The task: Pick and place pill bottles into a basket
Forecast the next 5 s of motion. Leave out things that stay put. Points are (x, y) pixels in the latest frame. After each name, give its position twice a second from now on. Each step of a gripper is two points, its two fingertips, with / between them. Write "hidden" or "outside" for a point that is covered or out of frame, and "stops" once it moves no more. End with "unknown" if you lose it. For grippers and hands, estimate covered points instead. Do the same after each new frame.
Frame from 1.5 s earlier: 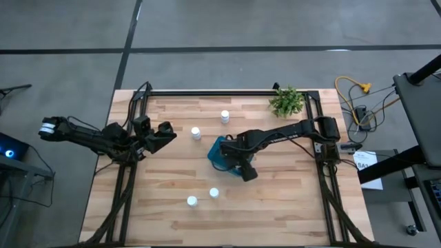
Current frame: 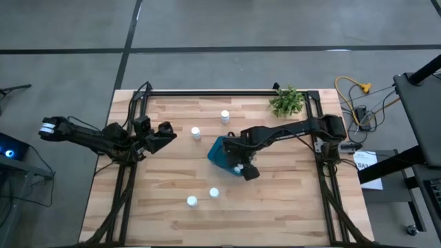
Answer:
robot's right gripper: (240, 173)/(235, 161) (240, 166)/(236, 155) (234, 144)/(231, 132) (229, 125)/(227, 114) (225, 118)/(223, 108) (224, 119)/(223, 109) (223, 116)/(222, 106) (223, 118)/(223, 108) (223, 119)/(222, 110) stops

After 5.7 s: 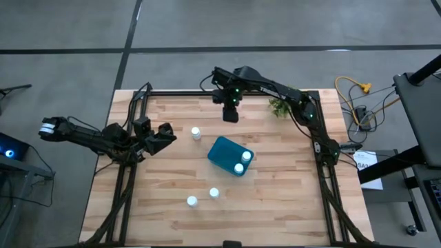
white pill bottle: hidden (225, 125) (223, 138) (225, 143) (229, 147) (233, 147) (234, 149) (236, 151) (237, 153) (237, 153) hidden
robot's right gripper: (224, 115)/(224, 110) (224, 125)/(224, 119) (222, 137)/(221, 131) (224, 143)/(224, 137) (229, 146)/(228, 140) (233, 148)/(232, 142) (235, 150)/(234, 145) (235, 152)/(235, 146) stops

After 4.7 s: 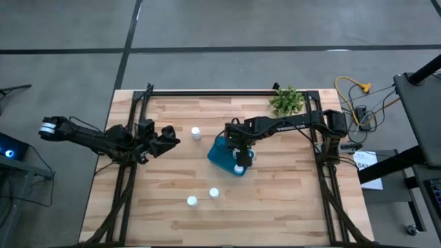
robot's left gripper: (178, 141)/(174, 144) (176, 140)/(172, 143) (172, 137)/(167, 141) (178, 142)/(175, 146) (185, 156)/(183, 161) (192, 191)/(190, 196) (190, 199)/(189, 204) (188, 203)/(187, 210) (191, 194)/(192, 209) stops
robot's right gripper: (236, 156)/(235, 147) (230, 152)/(229, 143) (225, 150)/(224, 141) (223, 156)/(223, 147) (227, 155)/(227, 146) (227, 149)/(228, 140) (230, 140)/(232, 131) stops

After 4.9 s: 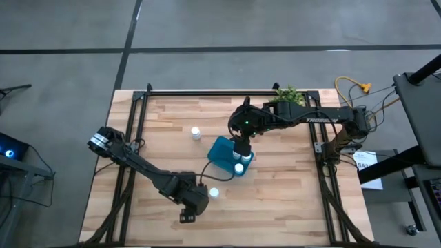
white pill bottle: hidden hidden hidden hidden hidden hidden (198, 193) (202, 178) (205, 163) (213, 160) (222, 160)
robot's left gripper: (196, 196)/(196, 210) (196, 196)/(196, 210) (197, 197)/(197, 210) (196, 198)/(196, 208) (196, 200)/(196, 207) (196, 201)/(196, 207) (197, 187)/(197, 194) (200, 167)/(201, 174) (206, 154)/(206, 161) (217, 151)/(216, 157) (226, 154)/(225, 161)
robot's right gripper: (231, 139)/(233, 130) (230, 139)/(232, 130) (230, 139)/(232, 130) (230, 139)/(232, 130) (230, 101)/(235, 93) (244, 130)/(246, 123) (245, 112)/(247, 106) (248, 107)/(251, 103) (257, 96)/(260, 93) (264, 86)/(268, 84) (268, 85)/(272, 83)

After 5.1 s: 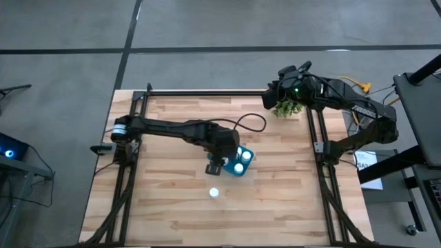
robot's left gripper: (227, 155)/(226, 161) (233, 154)/(232, 160) (234, 153)/(232, 159) (233, 157)/(231, 162) (234, 159)/(232, 165) (234, 158)/(232, 167) (235, 158)/(233, 167) (238, 154)/(236, 164) (231, 146)/(229, 156) (216, 134)/(214, 144) (203, 125)/(201, 134)
robot's right gripper: (268, 85)/(272, 83) (269, 84)/(272, 82) (269, 84)/(273, 82) (269, 84)/(273, 82) (269, 84)/(273, 82) (269, 84)/(272, 82) (269, 84)/(272, 82) (270, 82)/(273, 80) (273, 77)/(276, 76) stops

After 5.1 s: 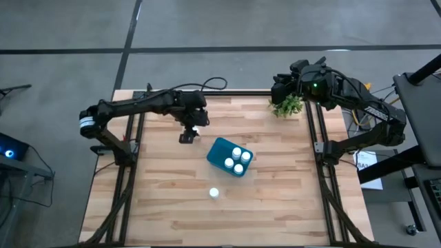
white pill bottle: (196, 134) (196, 134) (196, 134) (195, 135) (195, 138) (195, 138) (196, 138) (197, 137) (201, 133) (205, 133) (210, 137)
robot's left gripper: (202, 124)/(200, 133) (200, 122)/(199, 131) (200, 124)/(198, 132) (198, 126)/(196, 134) (194, 131)/(193, 139) (197, 132)/(197, 139) (198, 132)/(197, 139) (198, 133)/(198, 137) (201, 126)/(201, 131) (205, 125)/(204, 131) (207, 131)/(206, 137)
robot's right gripper: (274, 77)/(277, 76) (274, 77)/(277, 76) (274, 77)/(277, 76) (274, 77)/(276, 75) (273, 76)/(276, 75) (274, 76)/(276, 75) (274, 76)/(276, 75) (274, 76)/(276, 75) (274, 76)/(276, 74) (277, 72)/(280, 71) (282, 70)/(284, 69)

